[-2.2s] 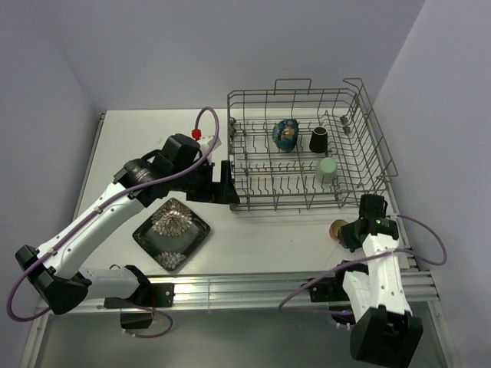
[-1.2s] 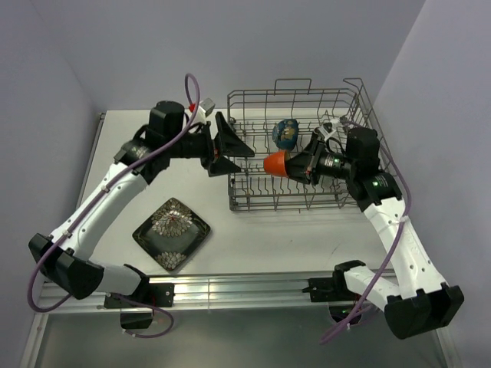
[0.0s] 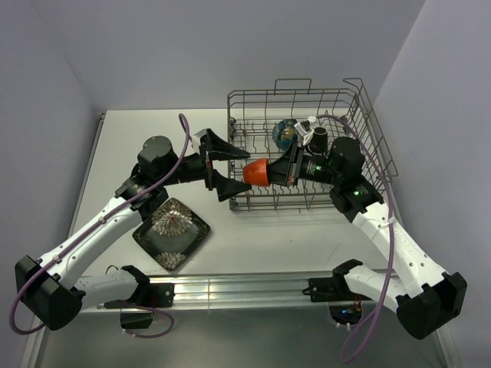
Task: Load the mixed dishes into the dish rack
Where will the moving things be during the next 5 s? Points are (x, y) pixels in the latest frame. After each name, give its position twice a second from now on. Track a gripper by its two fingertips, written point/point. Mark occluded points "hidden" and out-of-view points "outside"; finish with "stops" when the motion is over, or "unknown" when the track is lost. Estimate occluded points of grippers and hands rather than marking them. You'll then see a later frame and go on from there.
orange mug: (256, 173) (247, 175) (245, 175) (244, 174) (243, 167) (248, 158) (252, 164) (250, 172) (252, 177) (254, 179) (254, 180)
robot's left gripper: (250, 185)/(249, 155) (251, 185)/(251, 158) (251, 184)/(250, 163) (250, 185)/(249, 164) (245, 171)/(248, 153) (240, 161)/(254, 149) (246, 165)/(263, 161) (240, 172)/(258, 171) (244, 177)/(262, 177) stops
robot's right gripper: (255, 175)/(255, 175) (245, 177)/(245, 177) (243, 176)/(243, 177) (241, 178)/(245, 180) (277, 161)/(284, 164) (300, 172)/(312, 176) (301, 182)/(314, 185) (301, 184)/(313, 188) stops

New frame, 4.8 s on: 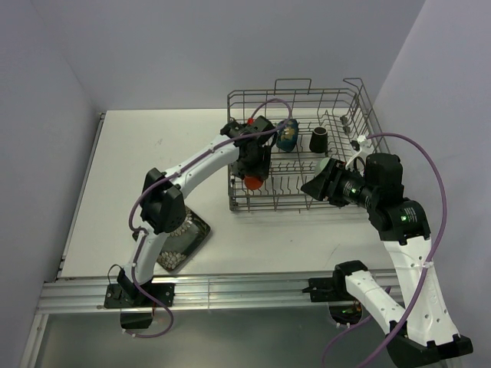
robot's left gripper: (244, 178)/(262, 180) (241, 172)/(266, 174) (239, 166)/(264, 168) (222, 150)/(245, 148) (185, 157)/(208, 151) (182, 161)/(204, 154) (179, 161)/(202, 153) stops
robot's right gripper: (302, 186)/(315, 190) (302, 188)/(314, 191) (301, 188)/(312, 192) (281, 167)/(287, 168) (267, 148)/(268, 148) (269, 174)/(271, 174) (264, 175)/(270, 174) (264, 178)/(270, 177) stops

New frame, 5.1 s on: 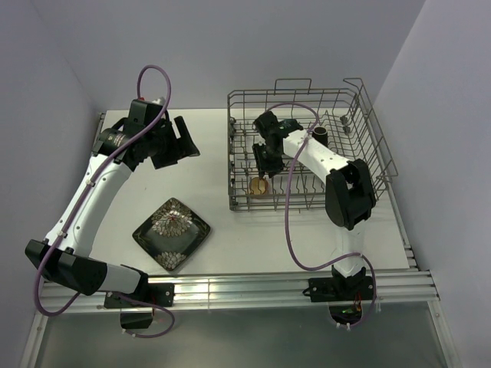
orange mug: (259, 186) (259, 186) (259, 185) (259, 183) (259, 182) (261, 181) (261, 180) (263, 176) (264, 167) (268, 145) (265, 144)
robot's left gripper: (177, 161)/(198, 152) (176, 161)/(197, 152) (176, 161)/(197, 152) (176, 161)/(197, 152) (176, 162)/(197, 154) (176, 163)/(197, 154) (177, 164)/(197, 155) (177, 163)/(198, 154) (185, 157)/(204, 148) (209, 151)/(223, 140) (228, 163)/(234, 143)
robot's right gripper: (260, 178)/(269, 177) (261, 179)/(269, 178) (262, 181)/(268, 180) (264, 180)/(268, 179) (266, 179)/(269, 179) (272, 176)/(272, 176) (272, 175)/(272, 175) (273, 170)/(273, 170) (274, 164)/(274, 164) (281, 140)/(281, 140) (278, 141)/(278, 141)

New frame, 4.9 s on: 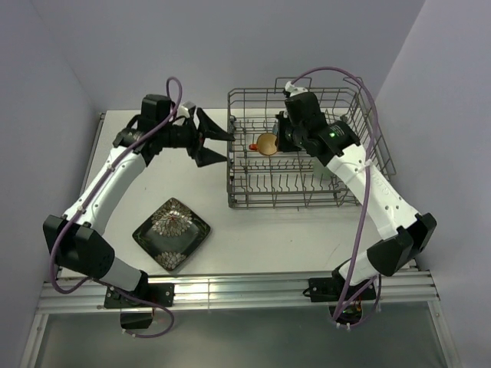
orange mug: (266, 144) (260, 142) (255, 140) (253, 139) (249, 136) (242, 126) (237, 142) (244, 163) (247, 181) (248, 189) (249, 192)
robot's left gripper: (227, 158)/(234, 139) (236, 159)/(237, 135) (241, 156)/(240, 136) (242, 145)/(242, 140) (241, 144)/(241, 140) (232, 139)/(233, 136) (232, 156)/(234, 155) (232, 167)/(234, 168) (234, 185)/(236, 186) (235, 191)/(236, 193) (236, 193)/(237, 195)
robot's right gripper: (278, 142)/(278, 142) (271, 138)/(271, 138) (264, 136)/(264, 136) (262, 136)/(262, 136) (252, 132)/(262, 130) (256, 144)/(273, 141) (249, 122)/(273, 123) (245, 162)/(267, 160) (244, 169)/(262, 165) (242, 181)/(258, 177) (243, 191)/(257, 186)

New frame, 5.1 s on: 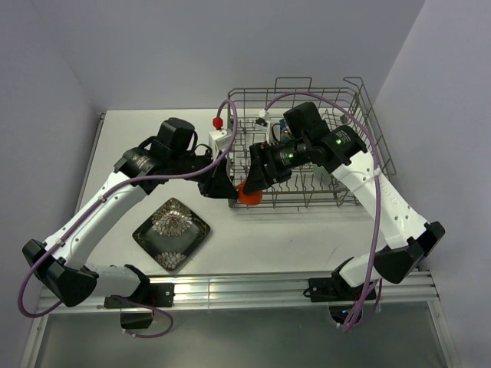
orange mug: (249, 192) (248, 195) (246, 197) (245, 198) (245, 197) (246, 196) (246, 195) (246, 196) (244, 201) (242, 206) (242, 208)
robot's left gripper: (236, 193)/(237, 195) (235, 195)/(237, 197) (233, 199)/(234, 200) (232, 195)/(235, 200) (229, 187)/(239, 200) (229, 187)/(239, 200) (234, 194)/(236, 197) (234, 196)/(234, 197) (232, 200)/(233, 201) (230, 204)/(231, 205) (230, 205)/(230, 206)
robot's right gripper: (243, 192)/(257, 186) (243, 194)/(256, 189) (245, 197)/(252, 193) (243, 196)/(253, 191) (243, 196)/(253, 192) (243, 195)/(253, 190) (244, 194)/(254, 190) (243, 195)/(253, 190) (240, 201)/(251, 195) (238, 208)/(249, 202) (236, 210)/(246, 205)

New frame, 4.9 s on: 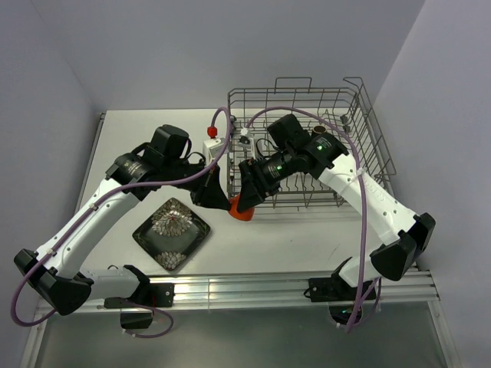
orange mug: (242, 208) (240, 211) (238, 212) (242, 207) (263, 182) (289, 151) (294, 154) (292, 158) (289, 161) (289, 163) (289, 165)
robot's left gripper: (230, 205)/(231, 206) (229, 207)/(229, 208) (225, 191)/(235, 208) (217, 185)/(230, 201) (187, 157)/(213, 164) (186, 158)/(213, 162) (186, 162)/(213, 166) stops
robot's right gripper: (237, 210)/(246, 204) (236, 213)/(244, 208) (234, 216)/(242, 210) (238, 211)/(247, 206) (259, 180)/(274, 178) (285, 147)/(303, 149) (288, 154)/(305, 154) (284, 157)/(301, 157) (282, 159)/(298, 159) stops

